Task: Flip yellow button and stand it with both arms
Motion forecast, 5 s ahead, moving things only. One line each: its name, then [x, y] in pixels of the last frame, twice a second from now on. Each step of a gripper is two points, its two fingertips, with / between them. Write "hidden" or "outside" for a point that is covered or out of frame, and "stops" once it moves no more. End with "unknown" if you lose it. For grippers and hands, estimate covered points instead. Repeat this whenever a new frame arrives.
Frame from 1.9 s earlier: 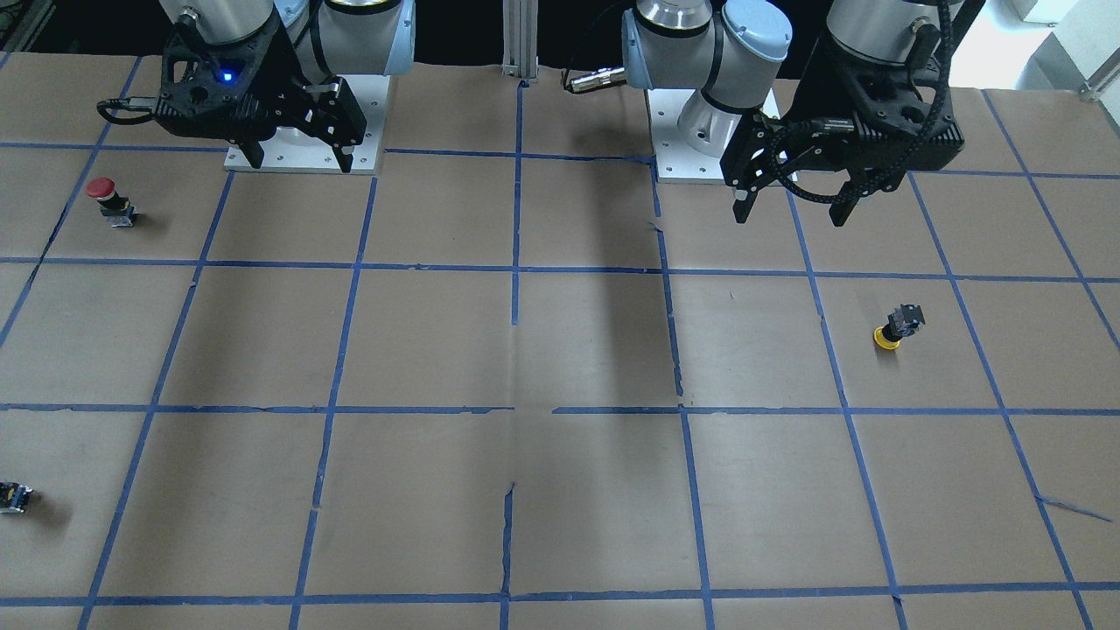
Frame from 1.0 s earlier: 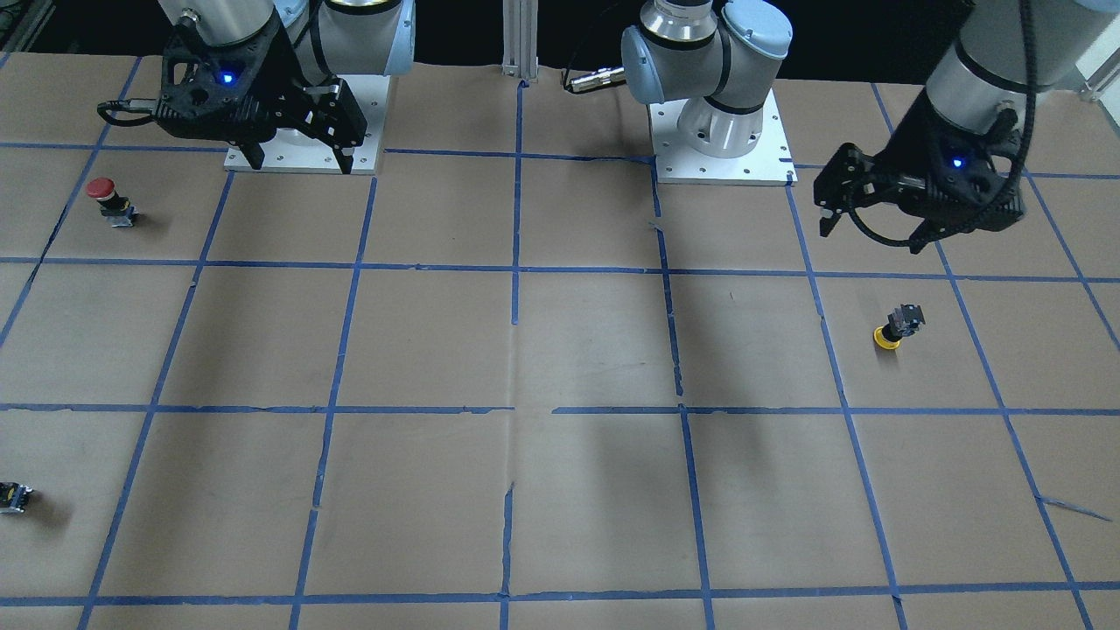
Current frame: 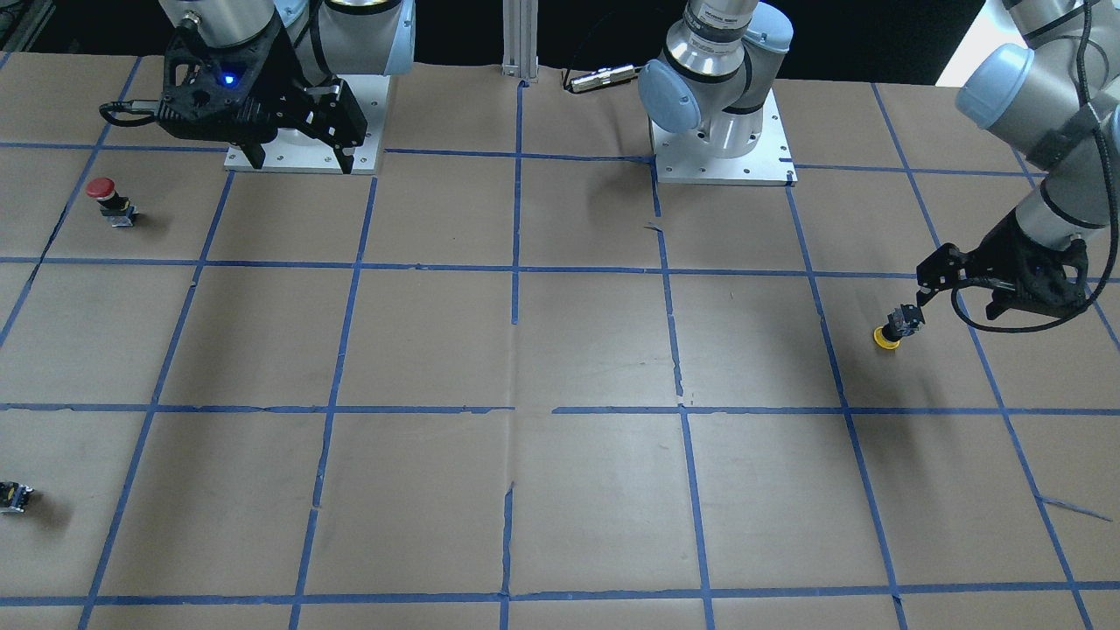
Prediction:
yellow push button: [899, 327] [899, 327] [899, 327] [903, 330] [904, 333] [844, 302] [744, 230] [604, 117] [529, 54] [500, 25] [487, 14]
robot's left gripper: [984, 313]/[920, 301] [935, 304]/[880, 299] [930, 308]/[878, 308] [924, 312]/[887, 312] [930, 322]/[910, 321] [894, 289]/[876, 284] [764, 223]/[750, 208] [622, 119]/[614, 91] [536, 36]/outside [523, 20]/outside [520, 14]/outside
robot's right gripper: [346, 167]/[266, 163] [349, 166]/[270, 162] [351, 162]/[274, 159] [352, 160]/[274, 156] [353, 162]/[276, 159] [352, 165]/[275, 161] [356, 167]/[283, 155] [386, 178]/[337, 148] [385, 159]/[364, 117] [366, 148]/[368, 93] [368, 81]/[385, 29]

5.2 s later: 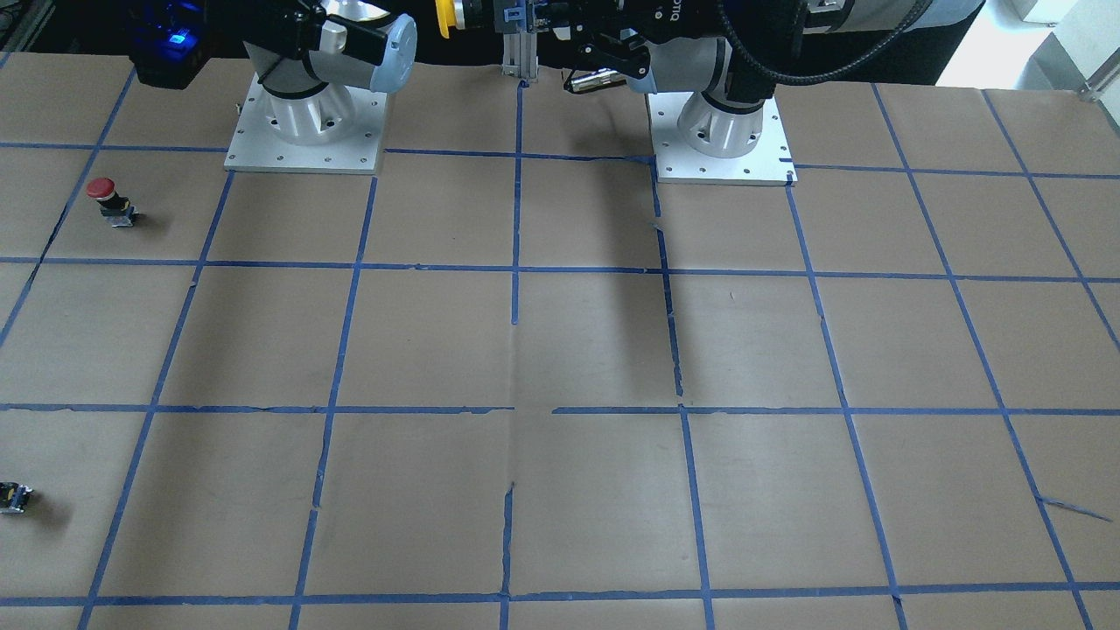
yellow push button: [485, 12] [485, 12] [485, 12] [485, 11] [482, 13] [462, 27] [422, 59] [313, 146] [230, 182] [176, 211] [149, 241]
robot's left gripper: [518, 14]/outside [517, 15]/outside [516, 12]/outside [516, 11]/outside [515, 10]/outside [525, 25]/outside [545, 23]/outside [555, 32]/outside [586, 82]/outside [702, 172]/[636, 128] [833, 184]/[750, 176]
robot's right gripper: [385, 49]/[402, 2] [433, 15]/outside [445, 17]/outside [460, 11]/outside [465, 6]/outside [462, 3]/outside [390, 75]/[400, 51] [293, 159]/[293, 142] [217, 182]/[196, 170] [168, 218]/[141, 205] [135, 248]/[107, 238]

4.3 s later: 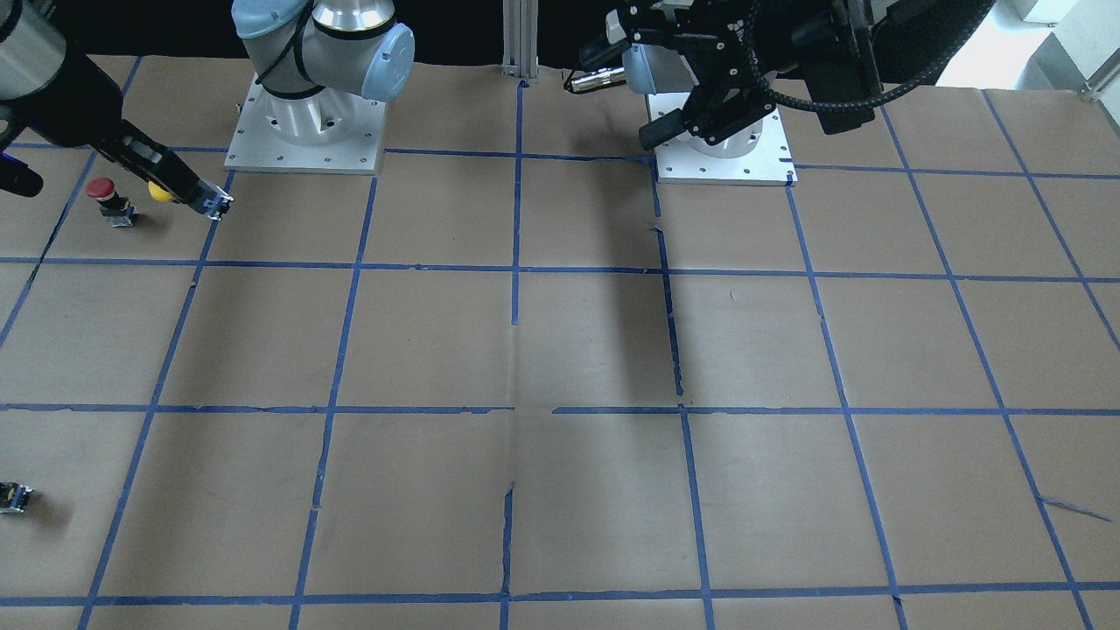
yellow push button: [189, 196] [162, 226] [135, 257] [107, 280] [77, 298] [65, 307] [65, 312] stops
robot's left gripper: [639, 138]/[586, 67] [782, 188]/[707, 168] [843, 184]/[758, 182] [832, 194]/[746, 190] [791, 213]/[703, 202] [780, 215]/[694, 203] stops
robot's right gripper: [193, 198]/[168, 185] [143, 238]/[115, 226] [132, 259]/[103, 251] [121, 289]/[91, 287] [80, 298]/[49, 298] [69, 312]/[38, 314] [73, 313]/[44, 315] [78, 313]/[49, 315] [80, 314]/[51, 316] [83, 313]/[49, 316] [88, 307]/[31, 311]

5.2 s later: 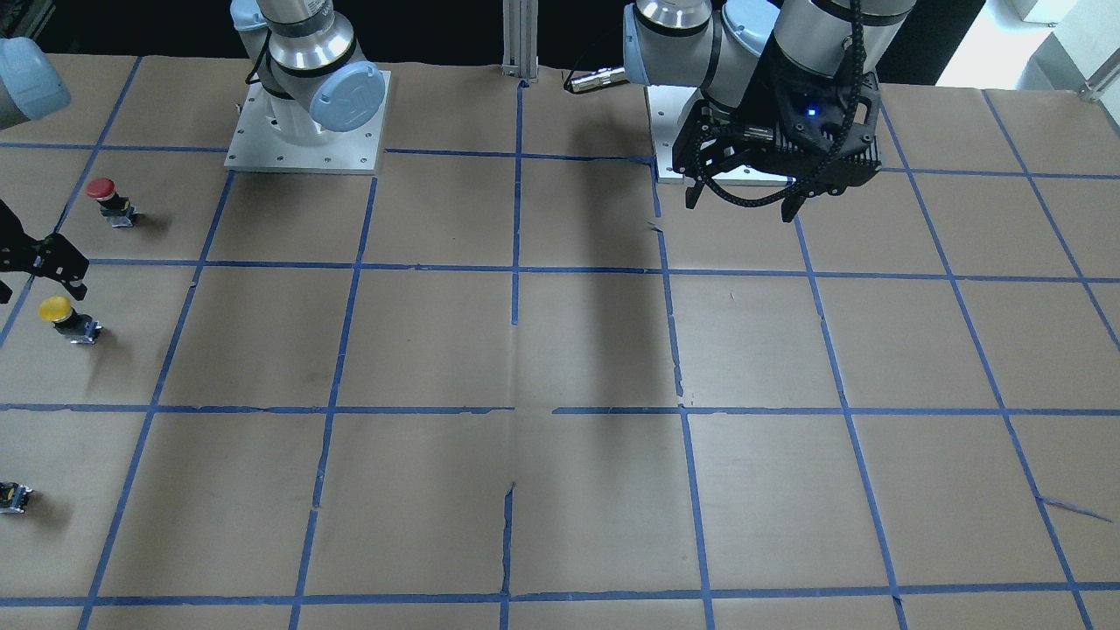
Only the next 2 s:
robot's right gripper: [83, 299]/[19, 302] [84, 259]/[14, 256] [202, 217]/[131, 209] [292, 196]/[213, 190] [330, 199]/[245, 194]

